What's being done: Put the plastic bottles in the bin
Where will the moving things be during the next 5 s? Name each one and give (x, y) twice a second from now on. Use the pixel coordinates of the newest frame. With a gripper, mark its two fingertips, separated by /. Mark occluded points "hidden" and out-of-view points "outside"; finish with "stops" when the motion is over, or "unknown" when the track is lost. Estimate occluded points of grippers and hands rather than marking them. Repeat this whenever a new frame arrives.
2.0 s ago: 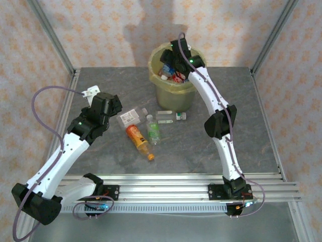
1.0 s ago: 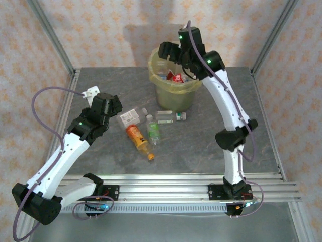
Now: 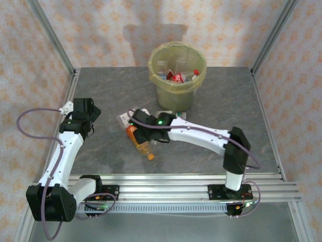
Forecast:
orange-label bottle with orange cap: (138, 141) (138, 141) (138, 141) (138, 141) (137, 144) (138, 135) (151, 106) (166, 74) (178, 46) (178, 47) (174, 59)
robot's left gripper: (78, 126)/(91, 110) (80, 132)/(91, 116) (80, 133)/(91, 117) (80, 133)/(91, 116) (80, 133)/(91, 116) (82, 133)/(93, 117) (83, 132)/(94, 116) (85, 129)/(95, 113) stops
robot's right gripper: (140, 135)/(152, 129) (130, 139)/(141, 132) (130, 139)/(139, 131) (132, 140)/(140, 133) (132, 144)/(139, 138) (131, 134)/(137, 129) (144, 93)/(153, 90) (161, 58)/(171, 57) (183, 28)/(191, 30) (173, 37)/(181, 40) (169, 49)/(179, 52)

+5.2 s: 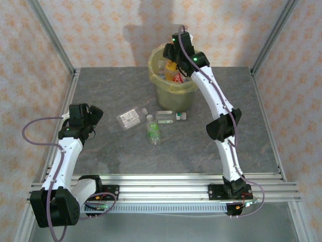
orange-label bottle with orange cap: (174, 62) (174, 69) (174, 76) (176, 77) stops
wide clear bottle with white label: (131, 117) (131, 117) (131, 117) (131, 117) (131, 117) (131, 117) (131, 117) (131, 117) (131, 116) (129, 114) (125, 102)
robot's left gripper: (87, 128)/(97, 112) (87, 128)/(97, 112) (88, 128)/(98, 113) (93, 124)/(105, 110) (106, 110)/(123, 104) (111, 105)/(128, 109) (122, 110)/(134, 121) (123, 111)/(134, 123) (121, 112)/(132, 124) (121, 113)/(130, 122) (116, 99)/(126, 108)
robot's right gripper: (168, 50)/(180, 54) (168, 52)/(180, 56) (167, 62)/(175, 64) (166, 61)/(176, 63) (169, 52)/(189, 56) (185, 77)/(206, 81) (194, 83)/(215, 89) (193, 83)/(214, 89) (194, 84)/(214, 90) (195, 85)/(215, 91) (199, 85)/(219, 92)

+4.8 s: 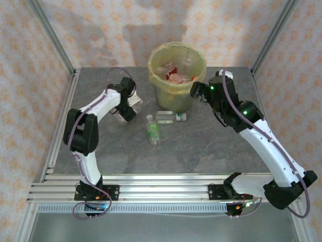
wide clear bottle with white label: (128, 112) (126, 82) (131, 44) (167, 52) (174, 56) (173, 60) (172, 62) (169, 64) stops
robot's left gripper: (119, 108)/(129, 118) (110, 83)/(122, 92) (117, 46)/(134, 55) (156, 47)/(167, 58) (158, 49)/(170, 64) (158, 48)/(170, 64) (162, 50)/(175, 65) (134, 29)/(156, 42) (94, 66)/(119, 67) (78, 98)/(101, 89) (79, 114)/(99, 103)
robot's right gripper: (197, 86)/(218, 92) (199, 84)/(219, 91) (198, 85)/(218, 92) (200, 86)/(220, 94) (201, 87)/(221, 95) (202, 87)/(221, 94) (202, 87)/(222, 94) (199, 92)/(218, 98) (173, 109)/(194, 110) (155, 125)/(174, 123) (145, 133)/(163, 129)

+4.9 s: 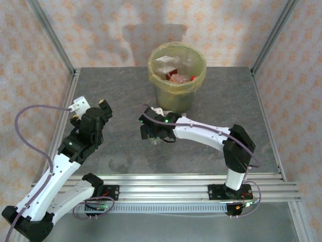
green-label bottle with white cap: (153, 131) (153, 131) (152, 131) (151, 132) (149, 132) (146, 122) (148, 107) (158, 95) (170, 87) (176, 78) (176, 58)
robot's left gripper: (80, 112)/(100, 102) (75, 120)/(93, 106) (73, 123)/(90, 108) (73, 124)/(90, 109) (72, 125)/(89, 110) (72, 127)/(88, 112) (72, 128)/(88, 112) (72, 129)/(88, 113) (73, 128)/(89, 113) stops
robot's right gripper: (147, 132)/(165, 129) (144, 134)/(161, 130) (148, 134)/(161, 131) (148, 135)/(157, 133) (145, 137)/(153, 135) (139, 126)/(149, 124) (141, 112)/(151, 111) (153, 99)/(163, 98) (165, 91)/(176, 91) (171, 84)/(182, 84) (171, 60)/(182, 62)

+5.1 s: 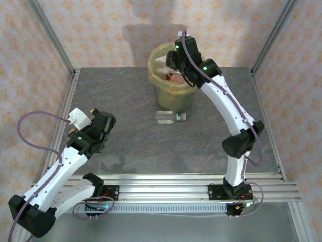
green-label bottle with white cap: (177, 54) (177, 59) (176, 63) (176, 66) stops
robot's left gripper: (74, 128)/(90, 113) (75, 128)/(91, 113) (76, 128)/(92, 113) (76, 128)/(92, 113) (76, 128)/(92, 113) (78, 128)/(94, 114) (88, 124)/(106, 113) (108, 120)/(124, 112) (124, 119)/(137, 114) (132, 120)/(144, 116) (138, 120)/(150, 117)
robot's right gripper: (171, 57)/(181, 59) (169, 63)/(178, 66) (167, 66)/(182, 70) (166, 61)/(186, 66) (179, 64)/(200, 70) (193, 93)/(212, 99) (201, 108)/(211, 115) (195, 110)/(201, 115) (191, 110)/(195, 113) (187, 111)/(191, 114) (188, 116)/(191, 119)

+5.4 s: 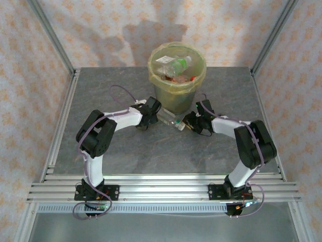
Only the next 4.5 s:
slim clear bottle with green neck band: (170, 119) (168, 123) (167, 124) (167, 125) (167, 125) (167, 125) (170, 125) (183, 123) (194, 100) (197, 73)
robot's left gripper: (140, 121)/(152, 118) (141, 121)/(152, 118) (140, 121)/(151, 118) (124, 118)/(140, 110) (112, 122)/(128, 113) (111, 123)/(127, 113) (111, 123)/(126, 113) (108, 122)/(124, 112) stops
robot's right gripper: (184, 121)/(187, 124) (178, 131)/(183, 134) (176, 135)/(184, 137) (163, 128)/(180, 130) (161, 123)/(178, 126) (162, 125)/(176, 126) (166, 127)/(175, 128) (178, 128)/(188, 130) (189, 99)/(199, 103) (191, 67)/(201, 72)

